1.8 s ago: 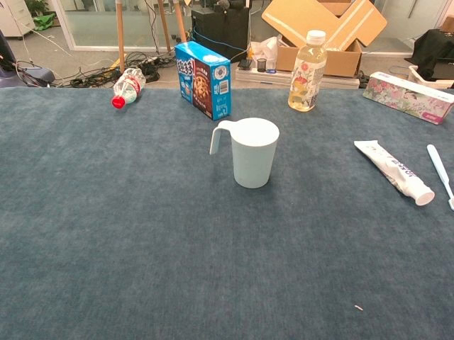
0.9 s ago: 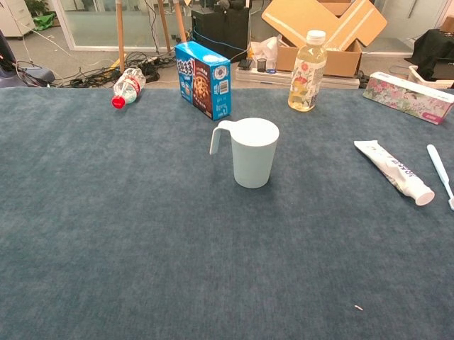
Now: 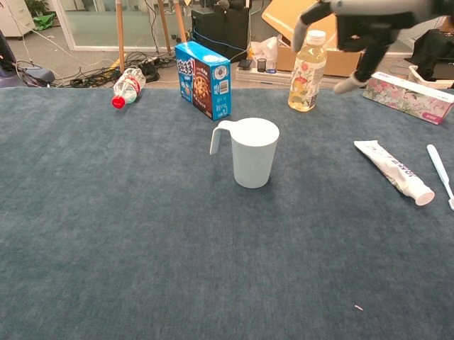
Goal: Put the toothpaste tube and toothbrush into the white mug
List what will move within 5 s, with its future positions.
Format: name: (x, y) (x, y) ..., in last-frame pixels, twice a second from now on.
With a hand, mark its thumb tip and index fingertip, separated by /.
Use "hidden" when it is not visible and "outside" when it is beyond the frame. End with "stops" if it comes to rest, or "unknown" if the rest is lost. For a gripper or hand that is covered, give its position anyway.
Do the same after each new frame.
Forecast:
white mug: (253, 152) (253, 152) (253, 152) (253, 152) (257, 150) (275, 146) (311, 153) (346, 171) (367, 185) (377, 190) (379, 191)
five-fingered robot hand: (336, 90)/(295, 50) (300, 133)/(267, 103) (286, 151)/(259, 126) (276, 156)/(258, 137) (273, 156)/(267, 143) (289, 152)/(284, 141) (332, 160)/(325, 148) (373, 179)/(365, 168) (397, 196)/(389, 185) (411, 204)/(390, 189) (423, 197)/(383, 171)

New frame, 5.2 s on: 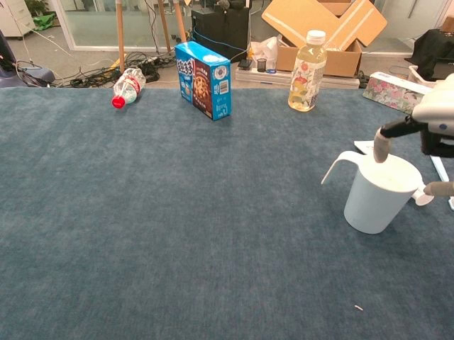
five-fingered robot hand: (426, 190)/(379, 160) (449, 119)/(410, 89) (453, 155)/(427, 128) (453, 189)/(426, 169) (451, 190)/(418, 178) (440, 174)/(405, 171) (450, 153)/(410, 137) (442, 163)/(395, 134) (423, 180)/(377, 151) (409, 182)/(371, 161) (400, 181)/(377, 166)

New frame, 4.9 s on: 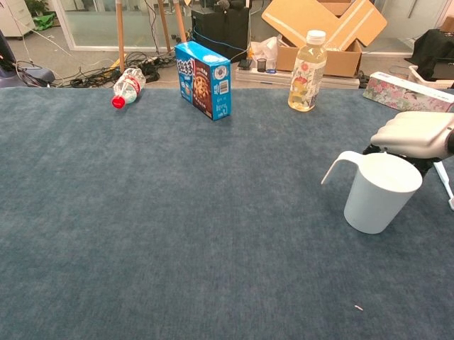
floral toothpaste tube: hidden (402, 166) (402, 153) (403, 120) (412, 75) (428, 69) (429, 113) (414, 133) (401, 143) (385, 158) (378, 163)
five-fingered robot hand: (402, 181)/(375, 166) (396, 176)/(383, 163) (403, 160)/(390, 146) (408, 119)/(400, 107) (423, 72)/(415, 59) (450, 67)/(443, 46) (453, 106)/(446, 79) (436, 118)/(419, 106) (413, 141)/(397, 129) (389, 159)/(374, 147) (379, 163)/(367, 152)

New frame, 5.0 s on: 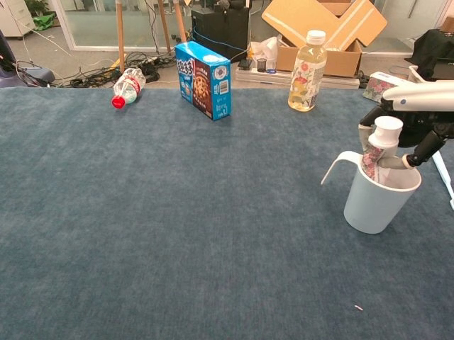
light blue toothbrush: (445, 176) (445, 176) (445, 176) (445, 176) (445, 176) (445, 176) (445, 176) (442, 177) (438, 180) (428, 181) (428, 181)
five-fingered robot hand: (379, 163)/(367, 152) (381, 172)/(360, 158) (384, 165)/(354, 146) (439, 111)/(402, 89) outside outside outside outside (453, 207)/(425, 198) (441, 173)/(412, 169) (452, 168)/(441, 149)

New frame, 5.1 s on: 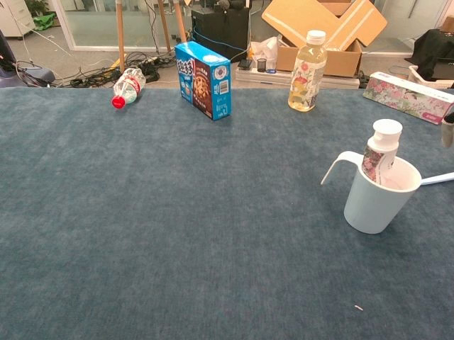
light blue toothbrush: (428, 181) (428, 181) (428, 181) (428, 181) (426, 181) (428, 161) (426, 95) (423, 61) (418, 81) (414, 107) (404, 148)
five-fingered robot hand: (453, 166)/(447, 145) (448, 182)/(437, 164) (433, 184)/(427, 173) (432, 188)/(427, 177) (426, 186)/(426, 177) (429, 165)/(427, 157) (428, 100)/(421, 94) (431, 58)/(414, 58) (427, 86)/(406, 83) (421, 113)/(403, 110) (428, 131)/(408, 122)

